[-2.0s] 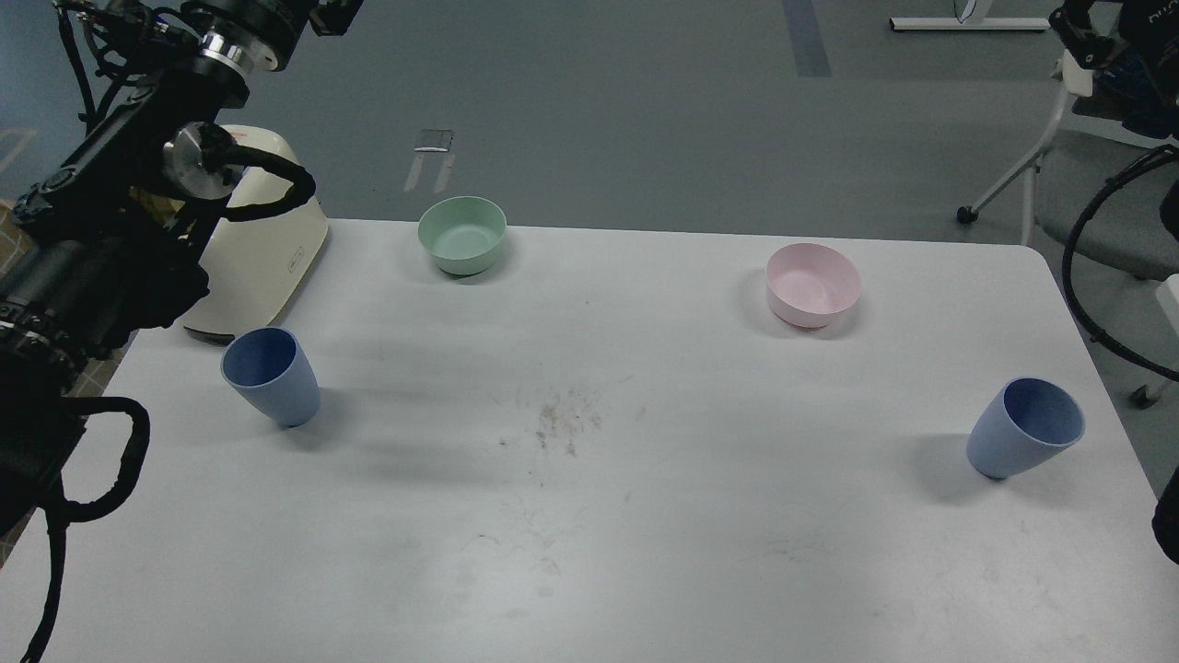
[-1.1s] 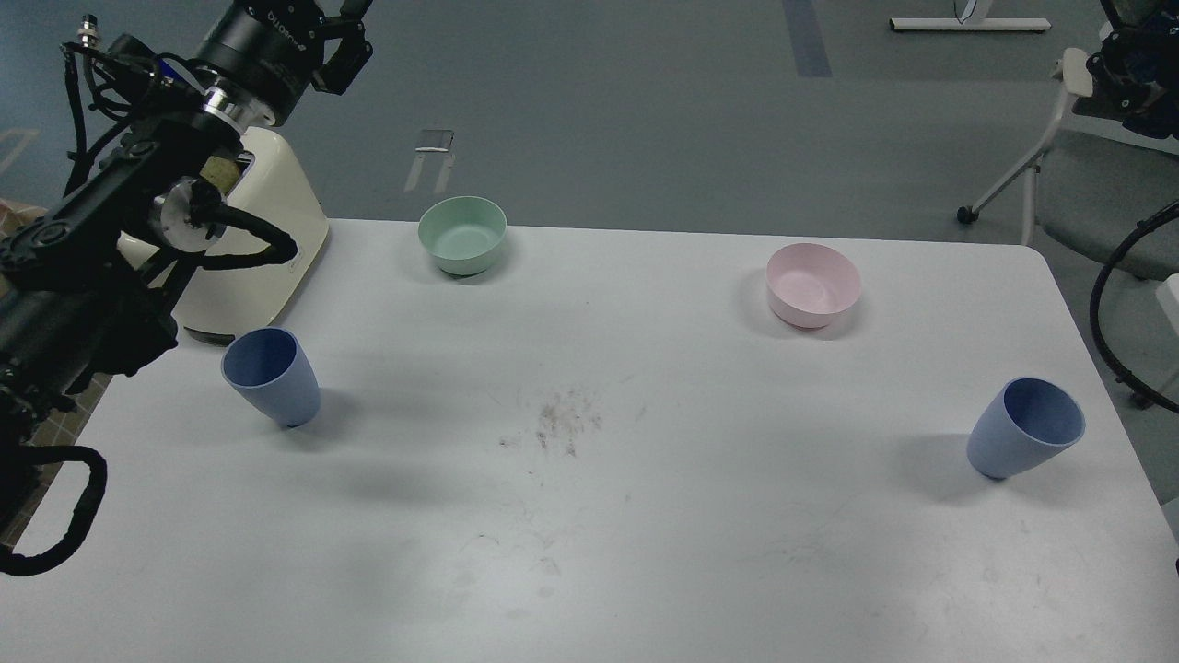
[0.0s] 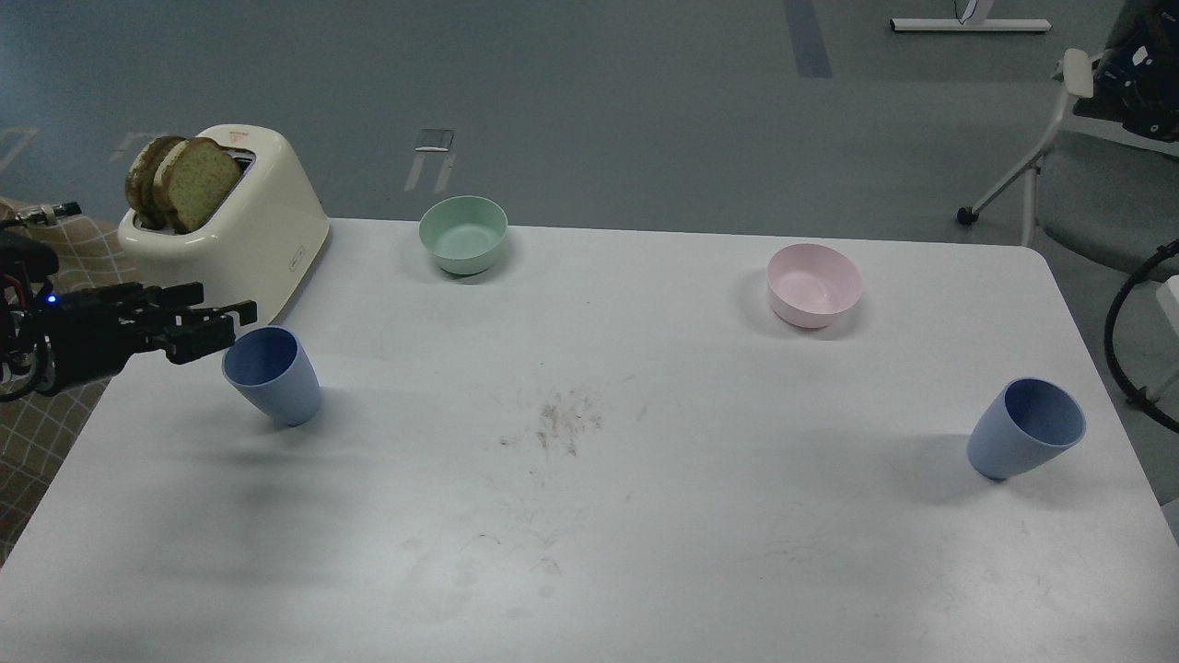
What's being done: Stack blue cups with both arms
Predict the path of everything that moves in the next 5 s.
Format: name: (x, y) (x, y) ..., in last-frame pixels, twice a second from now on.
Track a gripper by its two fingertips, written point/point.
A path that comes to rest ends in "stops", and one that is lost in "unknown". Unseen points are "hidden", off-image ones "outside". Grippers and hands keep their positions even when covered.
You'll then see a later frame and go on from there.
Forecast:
blue cup: (273, 376) (275, 376) (314, 344) (410, 264) (584, 320) (599, 367) (596, 372) stops
robot's left gripper: (255, 309)/(206, 293) (243, 339)/(211, 332) (236, 346)/(236, 346) (310, 231)/(310, 231) (579, 278)/(579, 278) (599, 331)/(599, 331) (600, 354)/(576, 315) (608, 311)/(572, 268) (512, 53)/(475, 85) outside/(368, 15) outside/(387, 6)
robot's right gripper: outside/(1153, 5) outside/(1165, 1) outside outside outside outside outside outside outside (1055, 276)/(1129, 283) (1024, 374)/(1100, 375)

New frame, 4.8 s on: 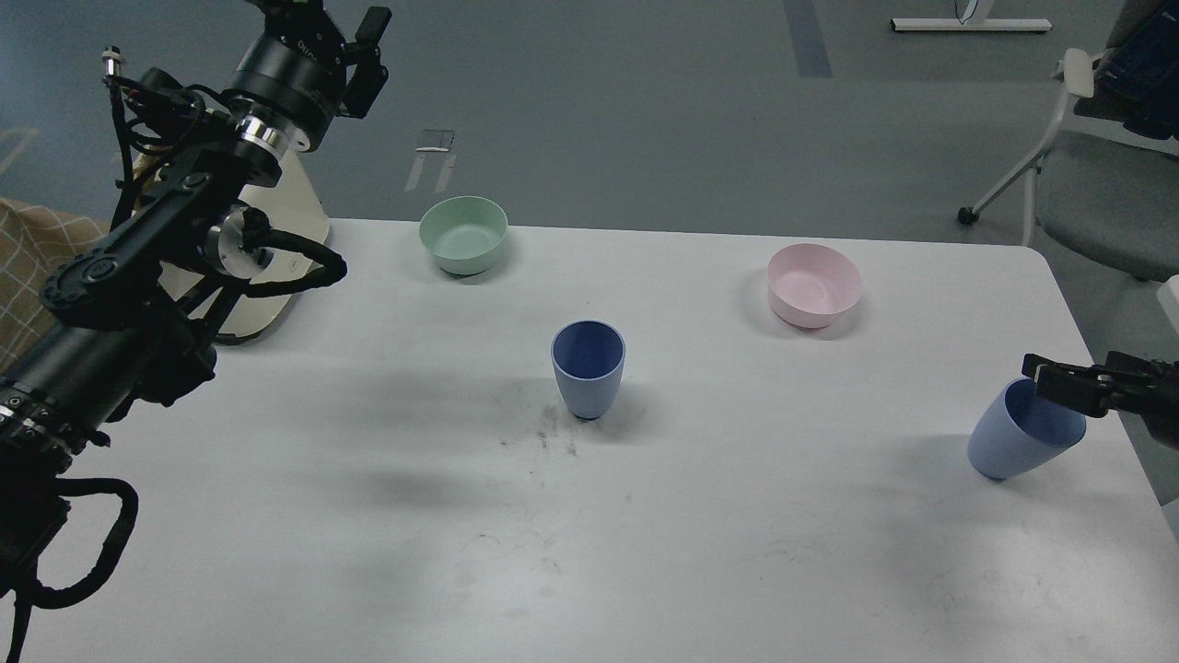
blue cup: (1024, 429) (1022, 429) (1021, 403) (1015, 272) (938, 157) (707, 226) (605, 279) (603, 311) (594, 330) (584, 339) (590, 341)
robot's left gripper: outside/(382, 6) outside/(387, 7) outside/(387, 7) outside/(386, 5) outside/(398, 4) outside/(404, 4) stops
robot's right gripper: (1024, 361)/(1099, 362) (1036, 395)/(1102, 397) (1058, 408)/(1059, 408) (1048, 363)/(1048, 363) (941, 93)/(941, 93) (659, 187)/(659, 187) (626, 258)/(626, 258) (622, 288)/(622, 288) (619, 308)/(634, 300) (618, 308)/(638, 297) (644, 112)/(709, 110)

